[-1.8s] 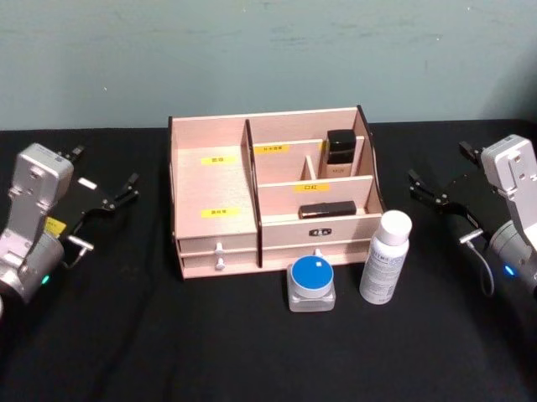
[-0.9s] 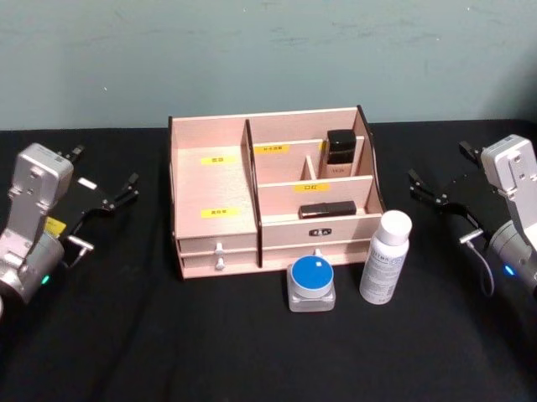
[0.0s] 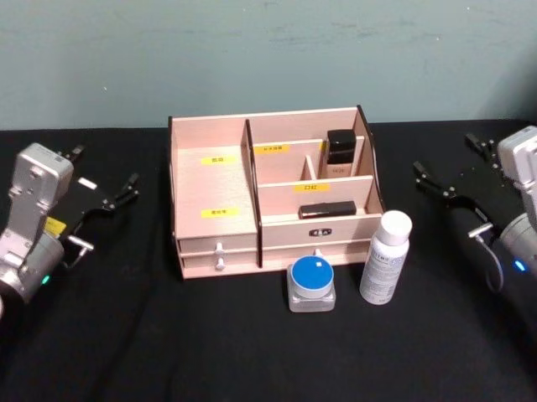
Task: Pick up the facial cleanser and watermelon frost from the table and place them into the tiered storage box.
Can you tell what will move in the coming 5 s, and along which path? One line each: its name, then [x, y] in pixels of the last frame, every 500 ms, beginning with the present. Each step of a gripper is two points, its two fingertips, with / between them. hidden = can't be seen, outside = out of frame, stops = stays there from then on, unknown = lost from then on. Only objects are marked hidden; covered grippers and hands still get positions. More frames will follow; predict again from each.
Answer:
robot's right gripper: [421, 166]/[470, 139] [442, 155]/[496, 120] [444, 208]/[493, 165] [417, 274]/[458, 229] [403, 276]/[443, 235] [387, 268]/[425, 230] [377, 259]/[415, 223] [371, 258]/[409, 223] [371, 258]/[408, 223] [377, 251]/[401, 229] [378, 250]/[401, 229]

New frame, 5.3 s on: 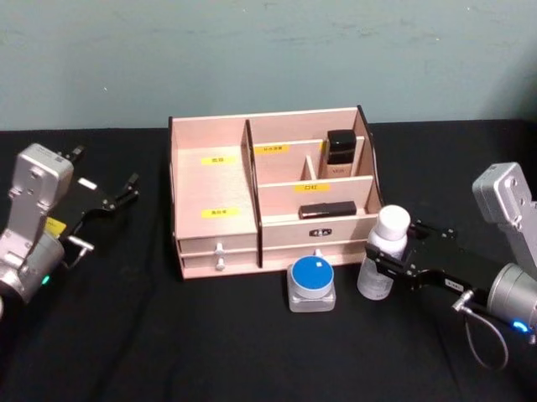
white cylindrical bottle: [383, 252] [375, 234] [359, 206] [331, 178] [310, 147] [294, 135] [292, 130] [290, 132] [288, 144] [287, 155] [289, 160]
robot's right gripper: [372, 248]/[395, 227] [363, 232]/[386, 206] [345, 206]/[368, 177] [316, 176]/[341, 147] [295, 144]/[320, 119] [279, 130]/[304, 107] [279, 121]/[303, 100] [277, 127]/[301, 105] [274, 139]/[298, 119] [275, 151]/[298, 131] [277, 156]/[299, 136]

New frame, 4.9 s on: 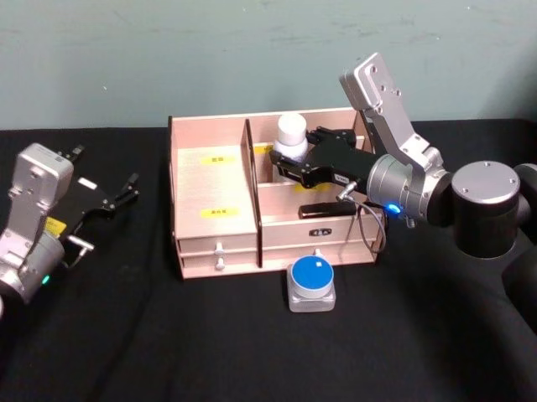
robot's right gripper: [277, 156]/[299, 136] [275, 157]/[302, 133] [277, 151]/[316, 116] [295, 192]/[333, 145] [312, 273]/[351, 223] [334, 317]/[375, 276] [318, 315]/[358, 276] [302, 306]/[344, 269] [294, 295]/[336, 261] stops

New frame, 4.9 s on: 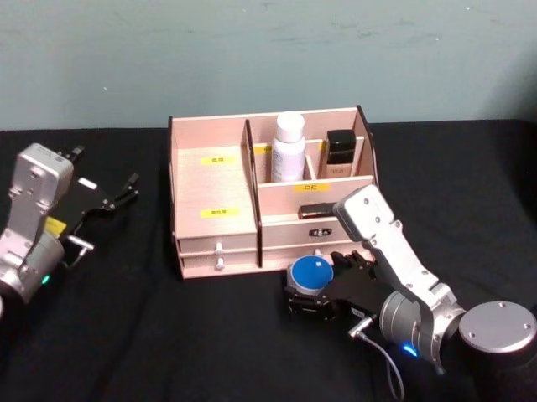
clear jar with blue lid: [311, 285] [311, 285] [311, 284] [311, 284] [305, 276] [298, 266] [274, 260] [249, 237] [236, 216] [231, 195] [226, 187]
robot's right gripper: [293, 292]/[336, 259] [294, 291]/[337, 258] [295, 291]/[336, 259] [299, 286]/[330, 262] [299, 285]/[330, 261] [292, 272]/[323, 244] [262, 266]/[293, 233] [236, 243]/[268, 211] [219, 216]/[251, 187] [217, 197]/[249, 171] [213, 188]/[245, 164]

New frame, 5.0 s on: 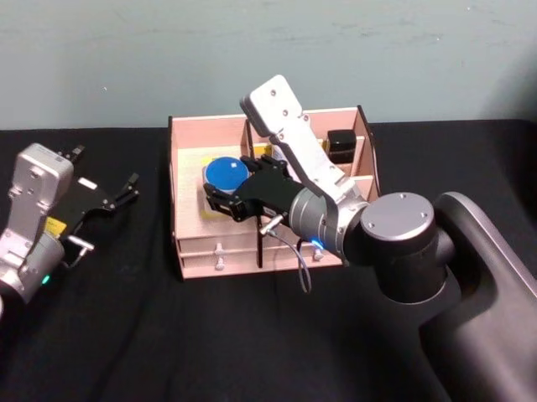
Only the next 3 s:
robot's right gripper: [213, 188]/[245, 164] [212, 188]/[244, 163] [210, 189]/[246, 162] [207, 189]/[251, 156] [217, 165]/[266, 127] [320, 116]/[377, 83] [399, 113]/[458, 88]

